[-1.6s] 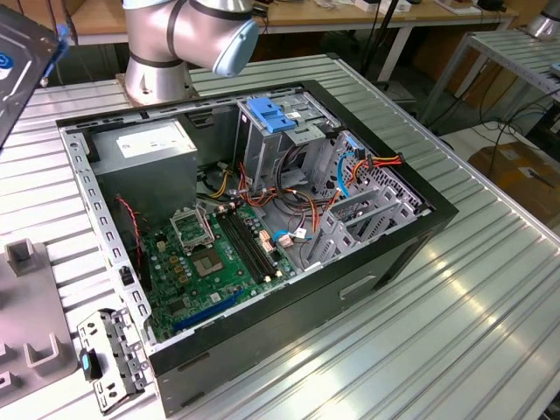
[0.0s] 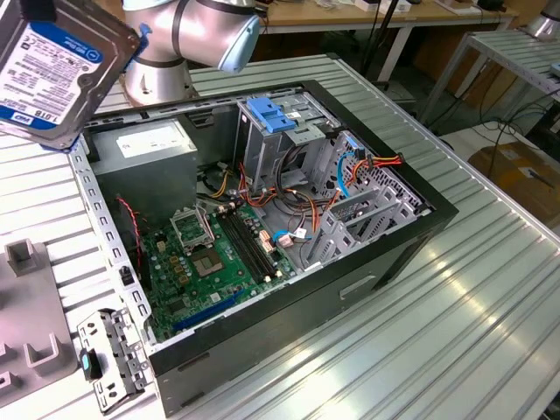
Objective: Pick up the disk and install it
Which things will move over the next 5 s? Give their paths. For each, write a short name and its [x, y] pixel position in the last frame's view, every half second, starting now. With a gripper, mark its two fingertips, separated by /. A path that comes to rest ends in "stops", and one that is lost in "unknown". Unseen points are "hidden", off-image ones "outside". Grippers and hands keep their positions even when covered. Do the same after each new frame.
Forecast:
hard disk in blue caddy: [53, 66] [69, 67] [84, 67] [100, 67] [128, 64] [149, 63] [165, 62] [170, 61] [175, 61] [181, 60] [198, 56]
gripper: [43, 10]/[49, 25] [65, 12]/[72, 27] [78, 16]/[85, 31] [102, 17]/[110, 31] [131, 16]/[140, 30] [156, 15]/[166, 28] [166, 14]/[177, 28] [166, 14]/[177, 28] [167, 14]/[177, 28] [175, 14]/[186, 27] [197, 12]/[208, 25]

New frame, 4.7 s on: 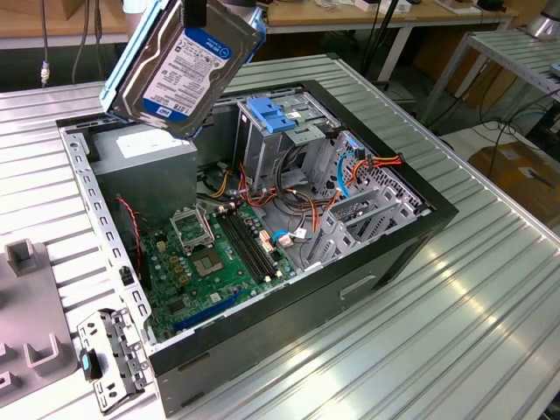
hard disk in blue caddy: [183, 60] [209, 54] [235, 49] [245, 52] [251, 56] [255, 60] [263, 72] [271, 84] [279, 91] [286, 92] [292, 92]
gripper: [182, 14]/[193, 27] [208, 10]/[219, 23] [229, 5]/[241, 18] [240, 10]/[253, 24] [240, 10]/[253, 24] [246, 16]/[259, 30] [258, 28]/[272, 42] [270, 44]/[285, 59] [271, 45]/[286, 61] [272, 45]/[287, 61] [281, 43]/[296, 59]

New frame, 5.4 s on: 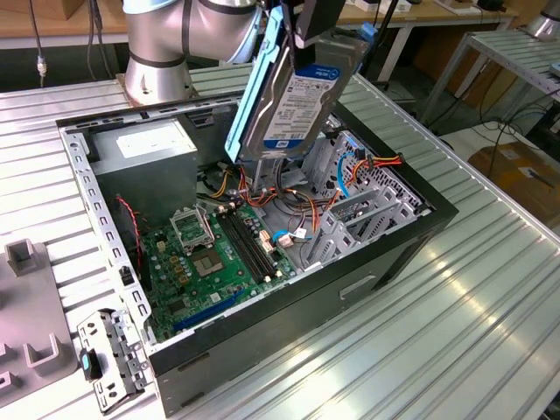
hard disk in blue caddy: [297, 93] [305, 100] [313, 108] [321, 115] [329, 123] [336, 128] [344, 132] [351, 135] [359, 139] [367, 143] [376, 147]
gripper: [291, 50]/[307, 66] [306, 66]/[323, 83] [309, 72]/[325, 89] [314, 76]/[331, 93] [323, 82]/[339, 99] [334, 91]/[352, 109] [345, 100]/[362, 118] [351, 104]/[368, 121] [358, 105]/[375, 123] [363, 105]/[381, 122] [373, 111]/[390, 127]

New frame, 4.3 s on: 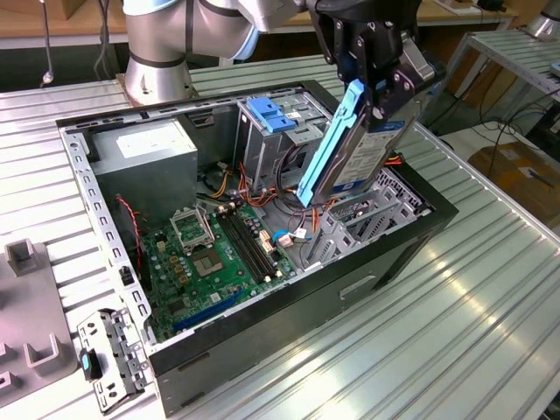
hard disk in blue caddy: [363, 141] [372, 146] [382, 148] [389, 149] [391, 150] [391, 152] [390, 155] [389, 157] [388, 160] stops
gripper: [361, 104]/[379, 122] [367, 109]/[385, 126] [380, 112]/[397, 128] [386, 112]/[402, 128] [389, 113]/[405, 129] [389, 115]/[406, 131] [388, 119]/[404, 135] [387, 124]/[403, 139] stops

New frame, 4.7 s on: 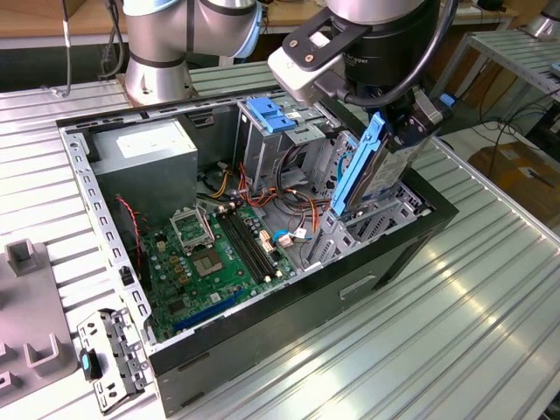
hard disk in blue caddy: [385, 160] [385, 161] [385, 162] [384, 163] [384, 164] [378, 176] [367, 194] [357, 213] [351, 224] stops
gripper: [384, 126]/[400, 141] [384, 127]/[400, 143] [384, 129]/[400, 144] [384, 129]/[400, 144] [384, 130]/[400, 145] [384, 130]/[400, 145] [384, 129]/[401, 145] [378, 130]/[401, 153] [368, 138]/[391, 161] [360, 160]/[364, 164] [360, 166]/[360, 166]

